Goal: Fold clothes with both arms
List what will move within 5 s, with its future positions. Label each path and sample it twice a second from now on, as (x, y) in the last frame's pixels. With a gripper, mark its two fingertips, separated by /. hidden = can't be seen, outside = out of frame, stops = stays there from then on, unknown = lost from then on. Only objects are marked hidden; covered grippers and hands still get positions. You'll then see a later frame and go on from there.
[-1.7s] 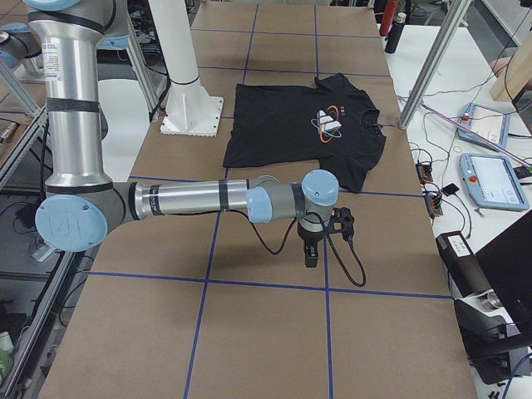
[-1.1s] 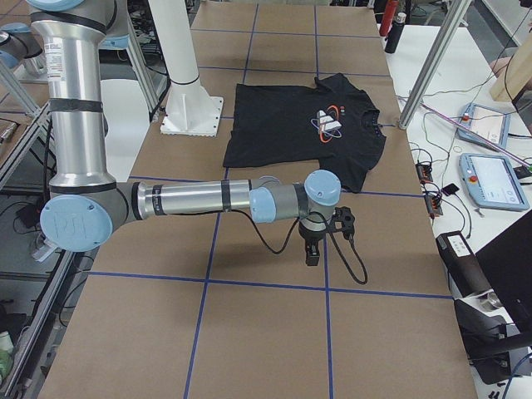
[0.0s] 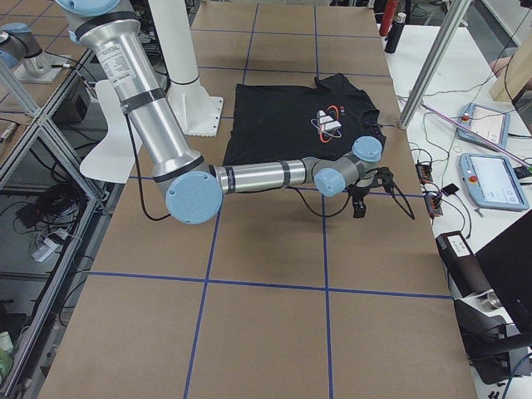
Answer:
robot's right gripper: (349, 198)/(354, 218) (355, 187)/(359, 205) (356, 182)/(361, 196) (358, 182)/(363, 194) (358, 185)/(362, 196) (358, 189)/(360, 195) (360, 185)/(360, 185) (350, 157)/(350, 158) (339, 134)/(339, 134) (340, 128)/(340, 128) (345, 126)/(345, 126)

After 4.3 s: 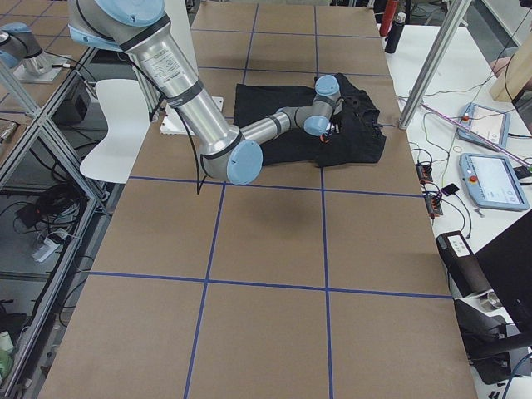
robot's left gripper: outside outside outside (311, 2)/(308, 7) (319, 26)/(317, 30) (329, 44)/(328, 49) (337, 57)/(338, 61) (338, 66)/(339, 69) (338, 70)/(339, 73) stops
robot's right gripper: (338, 131)/(338, 131) (343, 125)/(343, 125) (346, 125)/(346, 126) (338, 115)/(337, 126) (313, 116)/(312, 135) (301, 126)/(299, 145) (298, 129)/(296, 148) (298, 132)/(296, 151) stops

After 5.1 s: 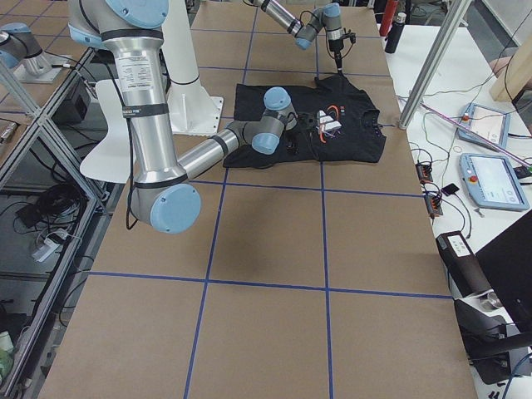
robot's left gripper: (337, 73)/(338, 75) (337, 74)/(337, 75) (338, 74)/(338, 74) (340, 73)/(340, 73) (339, 83)/(339, 83) (337, 92)/(337, 92) (335, 95)/(335, 95) (332, 91)/(335, 92) (321, 78)/(326, 77) (316, 72)/(321, 70) (317, 71)/(322, 69)
robot's right gripper: (298, 133)/(296, 153) (298, 133)/(296, 153) (298, 133)/(296, 153) (298, 133)/(296, 153) (298, 134)/(296, 153) (298, 134)/(296, 153) (299, 135)/(296, 154) (299, 134)/(296, 153) (292, 134)/(284, 153) (256, 144)/(245, 161) (232, 152)/(222, 167)

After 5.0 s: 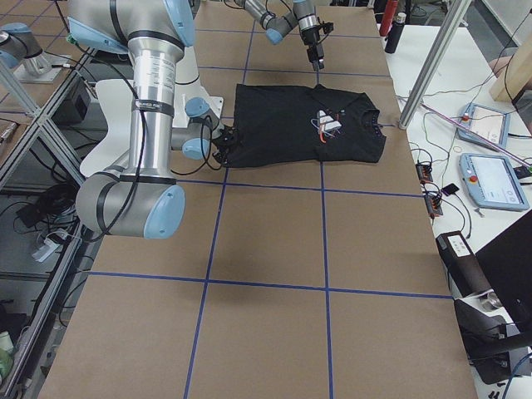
robot's left gripper: (317, 71)/(322, 69) (318, 71)/(323, 69) (317, 71)/(323, 69) (317, 71)/(322, 70) (317, 71)/(322, 70) (314, 71)/(320, 69) (286, 70)/(292, 69) (257, 69)/(264, 71) (239, 75)/(246, 78) (237, 81)/(243, 84) (237, 83)/(242, 86)
robot's right gripper: (232, 152)/(222, 167) (230, 156)/(222, 168) (229, 159)/(223, 168) (228, 160)/(223, 167) (227, 162)/(223, 167) (225, 164)/(225, 164) (221, 156)/(221, 157) stops

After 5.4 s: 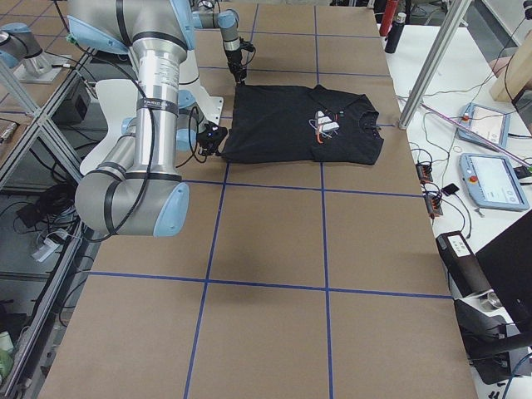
black printed T-shirt: (302, 125) (302, 125) (302, 124) (302, 123) (299, 122) (290, 120) (291, 118) (292, 117) (301, 118) (311, 119) (318, 119)
robot's left gripper: (237, 83)/(242, 86) (234, 84)/(239, 87) (234, 85)/(238, 87) (235, 85)/(235, 85) (231, 78)/(231, 78) (223, 73)/(223, 73) (227, 63)/(227, 63) (244, 53)/(244, 53) (270, 52)/(270, 52) (297, 54)/(297, 54) (311, 52)/(311, 52)
robot's right gripper: (218, 155)/(218, 156) (218, 155)/(218, 156) (218, 155)/(218, 155) (218, 155)/(218, 155) (217, 153)/(217, 153) (208, 149)/(208, 150) (211, 144)/(211, 144) (228, 141)/(227, 142) (248, 140)/(248, 140) (273, 139)/(273, 139) (295, 146)/(295, 146)

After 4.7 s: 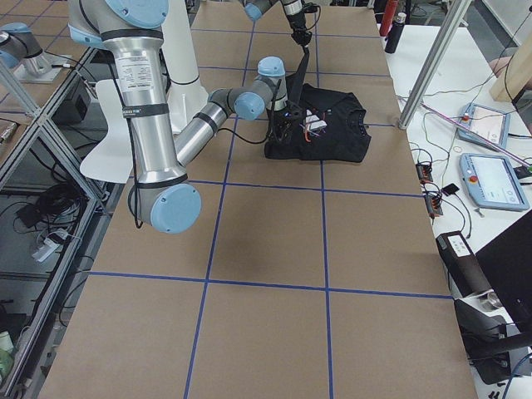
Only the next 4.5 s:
black printed T-shirt: (315, 120) (319, 119) (324, 119) (326, 118) (328, 117) stops
robot's left gripper: (304, 54)/(304, 54) (317, 53)/(317, 53) (328, 54)/(328, 54) (335, 62)/(335, 62) (337, 67)/(337, 67) (338, 68)/(338, 68) (338, 68)/(338, 68) (339, 68)/(339, 68) (341, 65)/(343, 65) (344, 61)/(349, 61)
robot's right gripper: (281, 142)/(281, 143) (305, 145)/(305, 145) (327, 146)/(327, 147) (338, 151)/(337, 151) (346, 150)/(346, 150) (352, 148)/(352, 148) (354, 150)/(354, 151) (355, 151)/(355, 151) (359, 143)/(355, 149) (340, 139)/(334, 147)

